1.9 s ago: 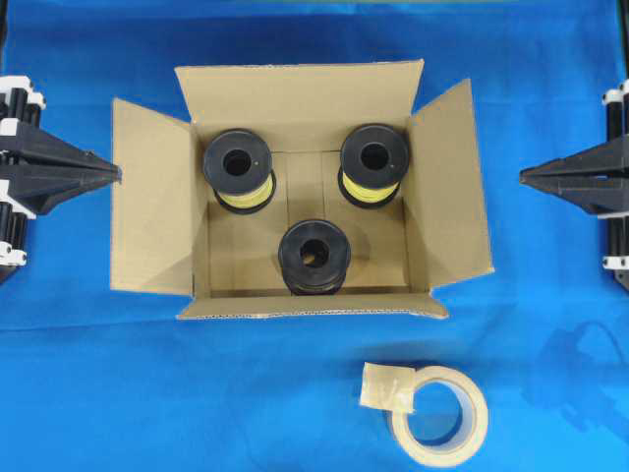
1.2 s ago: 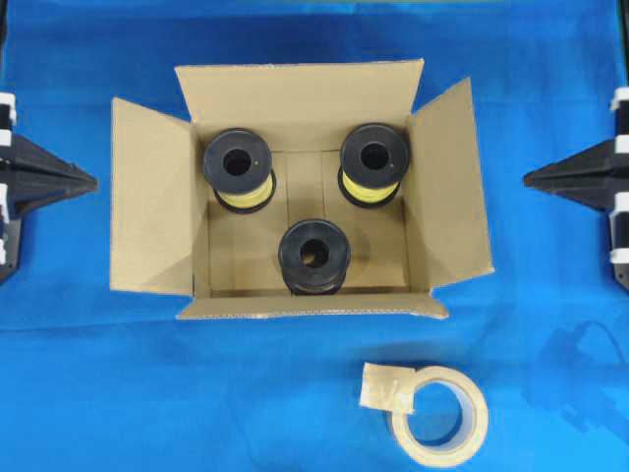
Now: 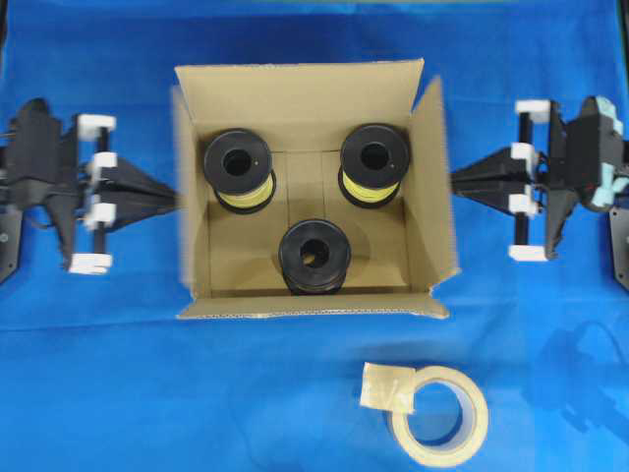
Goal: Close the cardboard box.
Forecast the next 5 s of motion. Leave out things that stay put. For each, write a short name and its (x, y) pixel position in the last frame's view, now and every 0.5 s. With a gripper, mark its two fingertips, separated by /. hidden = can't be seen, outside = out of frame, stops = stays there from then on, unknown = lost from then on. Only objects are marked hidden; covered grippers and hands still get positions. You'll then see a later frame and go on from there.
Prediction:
cardboard box: (313, 189) (308, 190) (308, 190) (307, 180) (307, 172) stops
robot's left gripper: (177, 201)/(176, 205) (257, 192)/(257, 196) (281, 198)/(281, 202) (319, 160)/(320, 164) (339, 121)/(340, 125) (337, 119)/(338, 123) (337, 119)/(338, 122) (336, 120)/(336, 123) (332, 122)/(333, 126) stops
robot's right gripper: (445, 189)/(445, 181) (378, 185)/(379, 177) (353, 195)/(353, 188) (352, 196)/(353, 189) (352, 200)/(353, 193) (352, 201)/(353, 193) (363, 203)/(363, 195) (427, 324)/(424, 314) (415, 371)/(412, 362) (404, 276)/(403, 267) (393, 236)/(393, 228)

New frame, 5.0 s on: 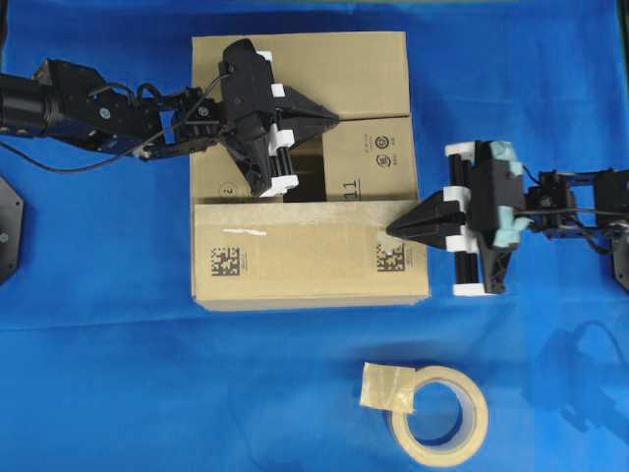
cardboard box: (306, 173) (306, 169) (306, 168) (306, 168) (306, 168) (306, 168) (306, 172) (306, 190) (307, 205) (308, 211) (308, 211)
robot's left gripper: (332, 124)/(333, 127) (333, 120)/(334, 124) (329, 75)/(330, 80) outside outside (291, 3)/(292, 7) (289, 18)/(290, 22) (280, 65)/(281, 70) (274, 149)/(274, 153) (264, 190)/(265, 194) (261, 196)/(262, 200)
robot's right gripper: (393, 236)/(393, 228) (391, 237)/(391, 229) (389, 237)/(390, 229) (388, 236)/(388, 228) (387, 235)/(387, 228) (387, 234)/(387, 227) (386, 232)/(386, 224) (385, 231)/(386, 223) (386, 229)/(387, 222) (387, 224)/(387, 217) (387, 207)/(387, 199)

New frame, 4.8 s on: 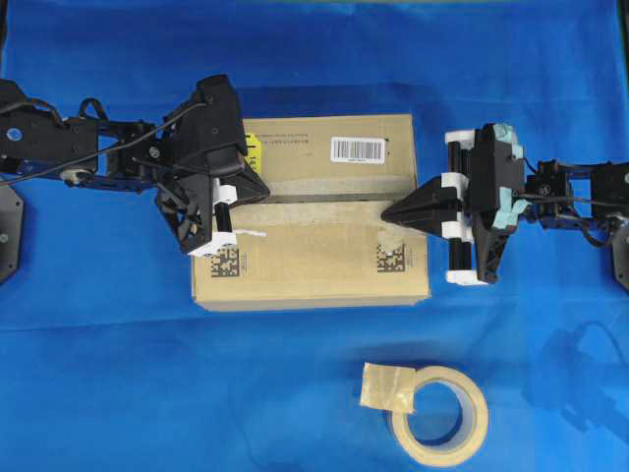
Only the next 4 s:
robot's left gripper: (261, 196)/(261, 200) (261, 196)/(262, 200) (263, 200)/(264, 204) (245, 208)/(245, 212) (220, 210)/(220, 214) (219, 203)/(220, 207) (221, 207)/(221, 210) stops
robot's right gripper: (386, 219)/(387, 211) (387, 198)/(388, 191) stops

